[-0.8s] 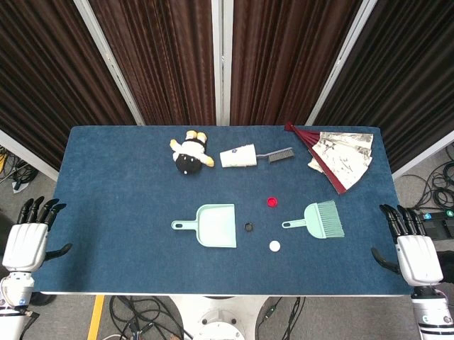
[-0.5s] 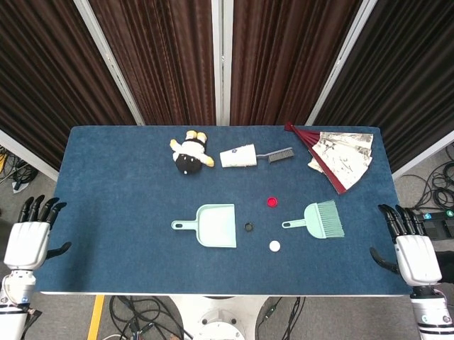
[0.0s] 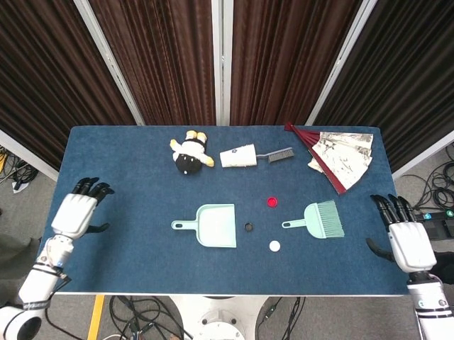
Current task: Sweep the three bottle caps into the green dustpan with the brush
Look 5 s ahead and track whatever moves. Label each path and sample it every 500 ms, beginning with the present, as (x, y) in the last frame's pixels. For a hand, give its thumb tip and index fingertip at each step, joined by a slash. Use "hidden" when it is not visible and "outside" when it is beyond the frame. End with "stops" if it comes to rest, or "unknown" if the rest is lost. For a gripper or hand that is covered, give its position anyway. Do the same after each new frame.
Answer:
green hand brush: (319, 220) (319, 220) (319, 220) (319, 220) (323, 208) (329, 196) (331, 197) (331, 198) (320, 203) (277, 198) (254, 208)
left robot hand: (109, 225)/(114, 191) (124, 223)/(130, 190) (132, 225)/(138, 192) (134, 226)/(141, 194) (148, 228)/(158, 197) (169, 236)/(178, 208) (182, 235)/(187, 210) (184, 234)/(190, 213) (184, 231)/(191, 212) stops
right robot hand: (367, 239)/(371, 195) (318, 233)/(311, 207) (298, 230)/(289, 213) (298, 229)/(290, 215) (306, 219)/(298, 203) (312, 202)/(308, 187) (315, 201)/(312, 186) (316, 202)/(313, 187) (305, 204)/(301, 189) (264, 200)/(259, 187) (243, 210)/(238, 196)

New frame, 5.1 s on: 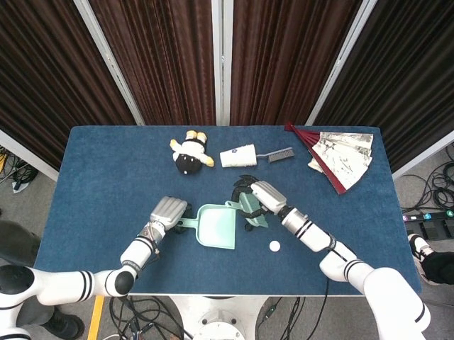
green dustpan: (210, 226) (211, 232) (214, 239) (209, 229) (211, 227) (216, 229) (213, 232) (214, 234) (213, 234) (213, 230) (215, 229)
green hand brush: (249, 210) (250, 222) (283, 242) (267, 232) (242, 222) (224, 222) (239, 227) (244, 239) (227, 227) (250, 215) (292, 209)
red bottle cap: hidden (243, 220) (247, 220) (247, 220) hidden hidden (220, 222) (222, 226) hidden (221, 221) (221, 220)
black bottle cap: (248, 227) (246, 229) (248, 230) (248, 230) hidden hidden (219, 236) (221, 239) (217, 238) (216, 233) (215, 231)
white bottle cap: (275, 246) (275, 246) (275, 246) hidden (248, 244) (244, 246) (244, 246) hidden hidden (223, 241) (222, 239)
left robot hand: (183, 230)/(192, 212) (184, 236)/(193, 217) (187, 240)/(196, 222) (182, 233)/(190, 213) (184, 231)/(193, 212) (188, 234)/(198, 215) (186, 236)/(196, 216) (188, 237)/(198, 218) (188, 237)/(197, 217) (186, 230)/(195, 209) (186, 217)/(189, 191)
right robot hand: (239, 212)/(233, 198) (239, 221)/(236, 209) (272, 242)/(270, 227) (256, 233)/(253, 218) (231, 221)/(229, 210) (212, 220)/(211, 208) (229, 226)/(228, 215) (233, 241)/(231, 229) (217, 229)/(216, 217) (241, 216)/(238, 204) (279, 212)/(273, 198)

